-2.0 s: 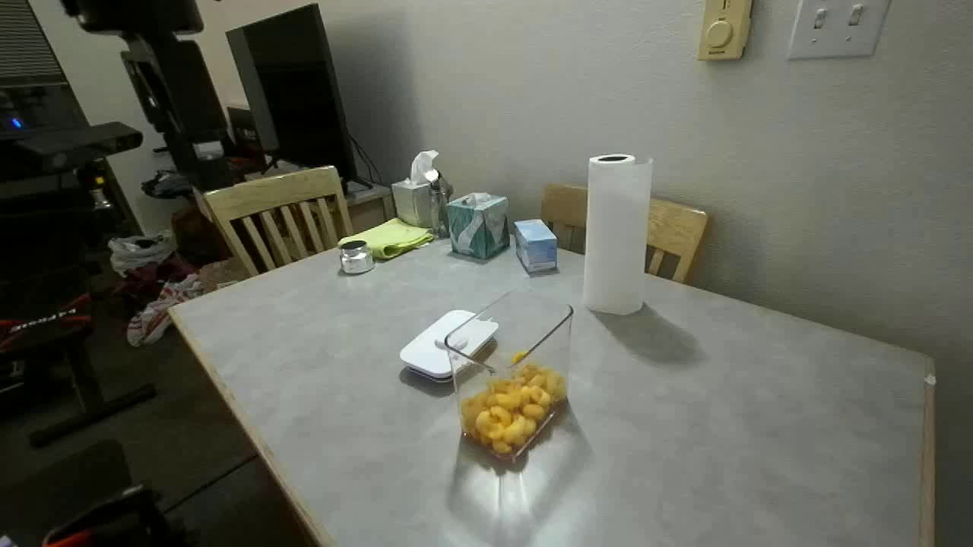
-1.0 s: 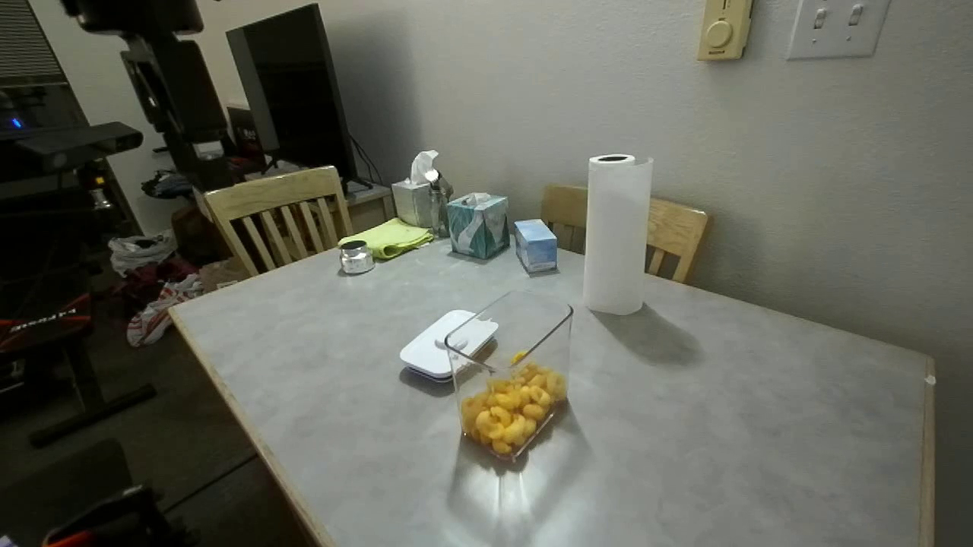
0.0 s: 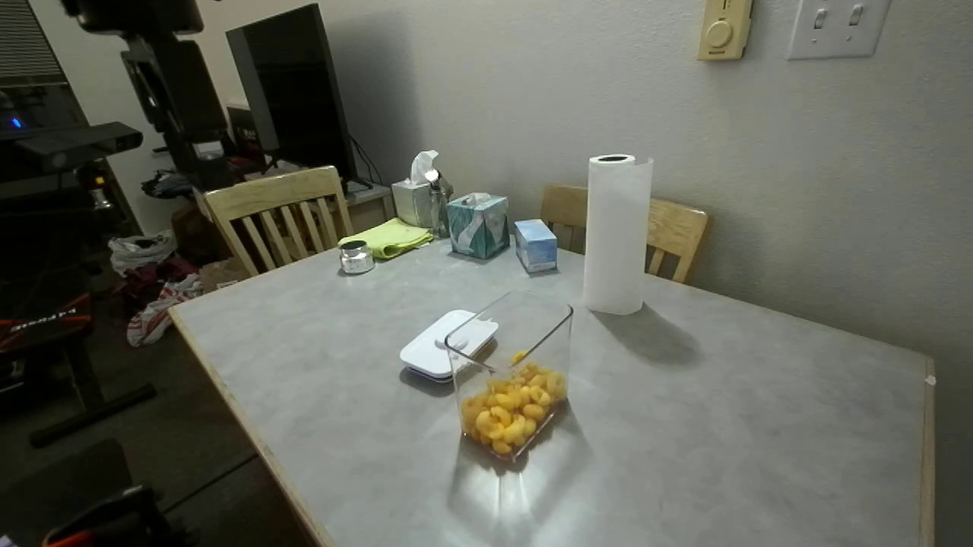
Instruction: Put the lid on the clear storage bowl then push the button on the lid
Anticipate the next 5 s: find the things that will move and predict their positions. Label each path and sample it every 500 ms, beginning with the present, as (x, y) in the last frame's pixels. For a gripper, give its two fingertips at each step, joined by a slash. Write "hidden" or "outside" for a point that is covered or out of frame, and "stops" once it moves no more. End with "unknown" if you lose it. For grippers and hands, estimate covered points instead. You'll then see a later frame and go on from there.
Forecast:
gripper: (223, 183)/(194, 170) (252, 181)/(208, 167) (351, 197)/(272, 179) (379, 199)/(300, 182) (429, 195)/(357, 180) (489, 211)/(429, 202) (491, 215)/(433, 206) (485, 268)/(434, 253) (469, 301)/(423, 283) (470, 305)/(423, 287) (459, 343)/(417, 321)

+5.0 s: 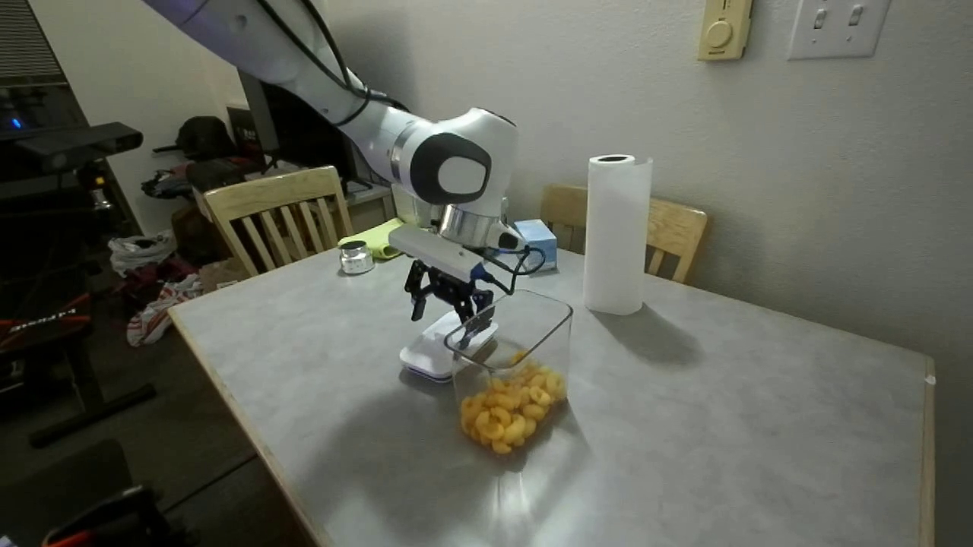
white push-button lid: (448, 345) (451, 345) (453, 345) (455, 345) (458, 344) (458, 340) (451, 328) (445, 317) (433, 287) (415, 254) (417, 279)
gripper: (459, 343)/(417, 321) (471, 346)/(431, 325) (473, 340)/(437, 322) (474, 340)/(435, 326) (474, 336)/(444, 326) (473, 332)/(449, 326) (478, 333)/(457, 324) (467, 321)/(447, 312) (452, 281)/(431, 272) (438, 238)/(418, 230) (433, 272)/(414, 259)

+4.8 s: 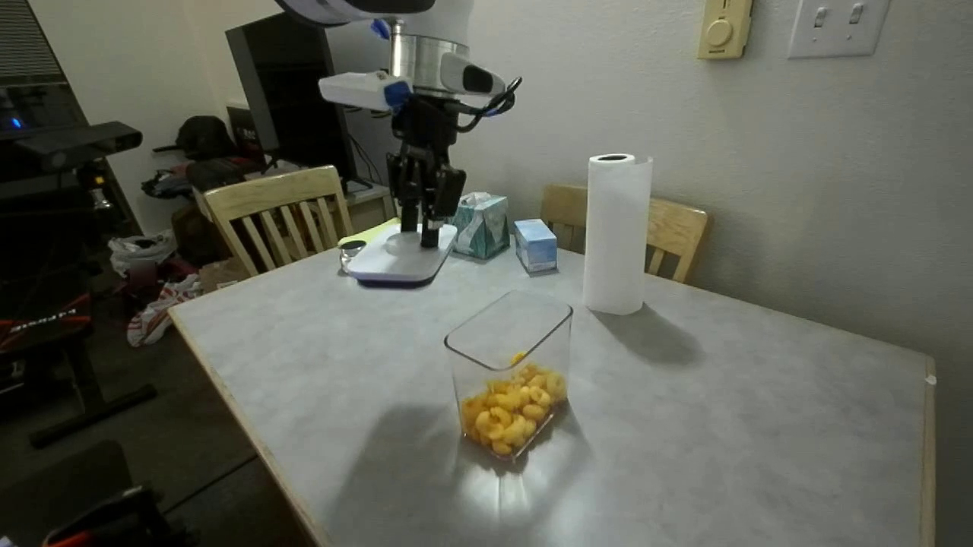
white push-button lid: (404, 254) (436, 318) (475, 315) (507, 307) (528, 297) (524, 285) (510, 285) (502, 295) (499, 305) (499, 314) (493, 320)
gripper: (431, 247)/(411, 237) (460, 310)/(442, 292) (506, 323)/(492, 297) (526, 301)/(515, 272) (555, 304)/(541, 275) (549, 287)/(533, 259) (536, 290)/(521, 263) (526, 303)/(513, 275) (524, 310)/(511, 281) (525, 319)/(513, 290) (517, 325)/(505, 296)

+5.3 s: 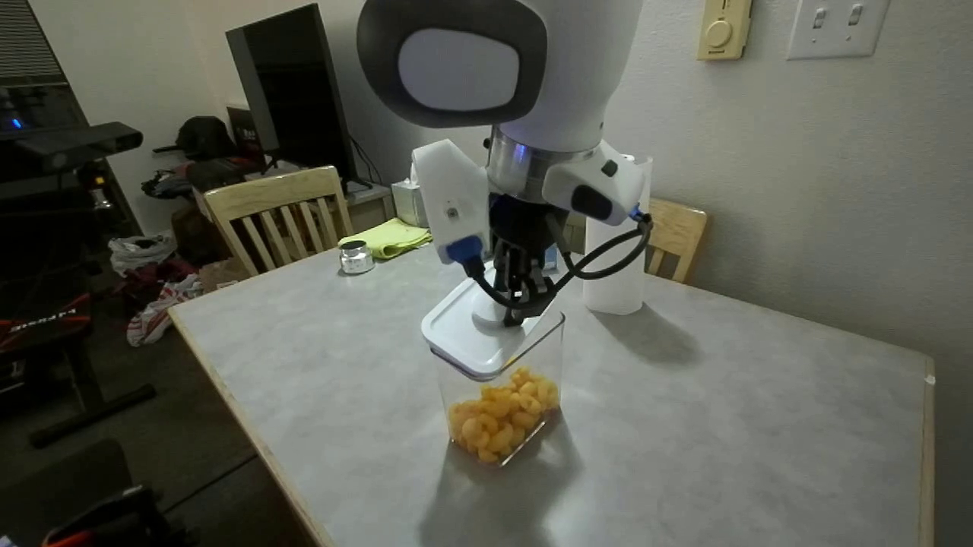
white push-button lid: (490, 322) (490, 336) (490, 340) (491, 343) (491, 343) (491, 343) (491, 343) (491, 343) (491, 343) (491, 338) (488, 329)
gripper: (514, 325)/(502, 297) (515, 338)/(503, 311) (516, 340)/(505, 313) (518, 343)/(502, 307) (523, 343)/(501, 297) (513, 327)/(504, 307) (501, 314)/(501, 313) (481, 319)/(481, 318) (488, 330)/(488, 330) (494, 339)/(493, 339) (490, 328)/(490, 327)

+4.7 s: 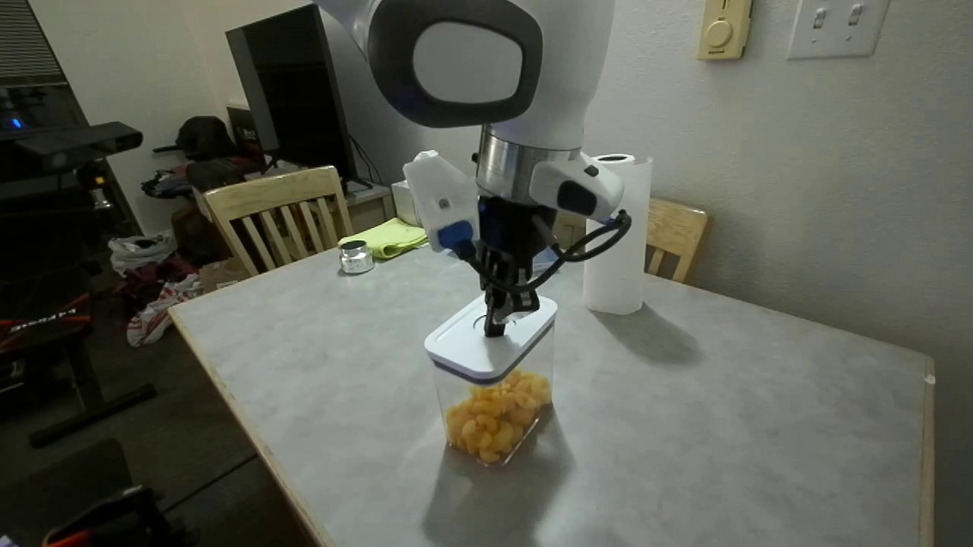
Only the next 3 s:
gripper: (494, 337)/(494, 336) (491, 328)/(490, 327) (504, 331)/(503, 330) (507, 311)/(507, 311) (510, 309)/(503, 301) (509, 319)/(482, 288) (495, 320)/(454, 280)

